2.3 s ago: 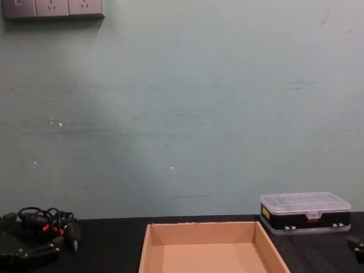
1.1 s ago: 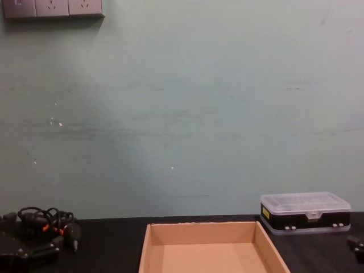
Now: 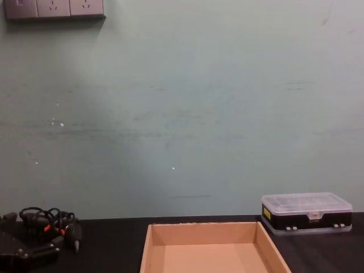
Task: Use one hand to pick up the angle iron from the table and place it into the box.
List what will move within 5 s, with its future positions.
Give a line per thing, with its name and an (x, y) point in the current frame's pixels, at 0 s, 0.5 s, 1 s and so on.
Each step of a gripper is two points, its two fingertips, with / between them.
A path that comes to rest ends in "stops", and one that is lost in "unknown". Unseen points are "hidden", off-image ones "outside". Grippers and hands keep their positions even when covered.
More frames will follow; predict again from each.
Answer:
silver metal angle bracket: hidden hidden hidden hidden hidden hidden hidden hidden hidden (322, 262) (263, 230)
robot's right gripper: outside outside outside outside outside outside outside outside outside (313, 256)/(315, 249) (254, 212)/(258, 208)

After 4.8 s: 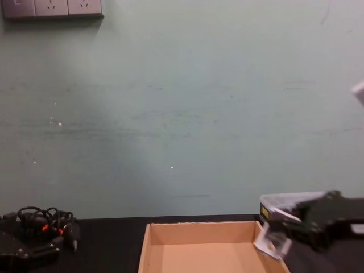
silver metal angle bracket: (277, 234) (243, 224) (235, 242) (231, 256) stops
robot's right gripper: (271, 223)/(275, 218) (239, 214)/(243, 211) (230, 233)/(235, 230) (228, 236)/(234, 232) (220, 241)/(239, 227) (216, 244)/(244, 223) (232, 227)/(263, 203) outside/(319, 244) outside outside outside

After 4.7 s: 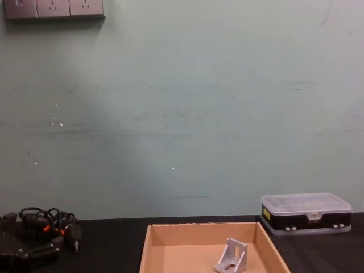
silver metal angle bracket: hidden hidden hidden hidden hidden hidden (233, 233) (204, 232) (196, 243) (197, 247) (200, 246)
robot's right gripper: outside outside outside outside outside outside (224, 235)/(227, 232) (194, 240)/(197, 237) (188, 246)/(191, 244) (190, 256)/(193, 254) (188, 256)/(194, 252)

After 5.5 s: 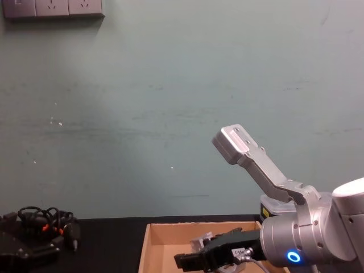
robot's right gripper: (179, 262)/(199, 247) (173, 266)/(205, 243) (172, 264)/(202, 238) outside/(205, 239) (192, 271)/(207, 226) (182, 252)/(209, 213) (195, 252)/(224, 215) outside/(246, 263) outside outside outside

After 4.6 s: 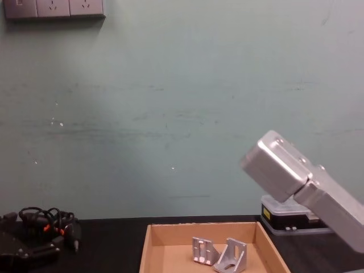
silver metal angle bracket: hidden hidden hidden hidden hidden hidden hidden (196, 250) (187, 244) (188, 249) (189, 255)
robot's right gripper: outside outside outside outside outside outside outside (174, 248)/(191, 231) (165, 238)/(181, 224) (167, 247)/(182, 233) (169, 253)/(184, 239)

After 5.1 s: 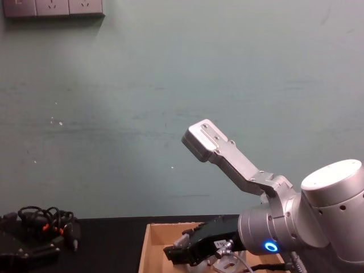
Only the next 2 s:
silver metal angle bracket: (189, 256) (188, 262) stops
robot's right gripper: (168, 253)/(184, 239) (161, 260)/(190, 233) (172, 235)/(205, 207) (236, 232)/(278, 207) (286, 237)/(335, 216)

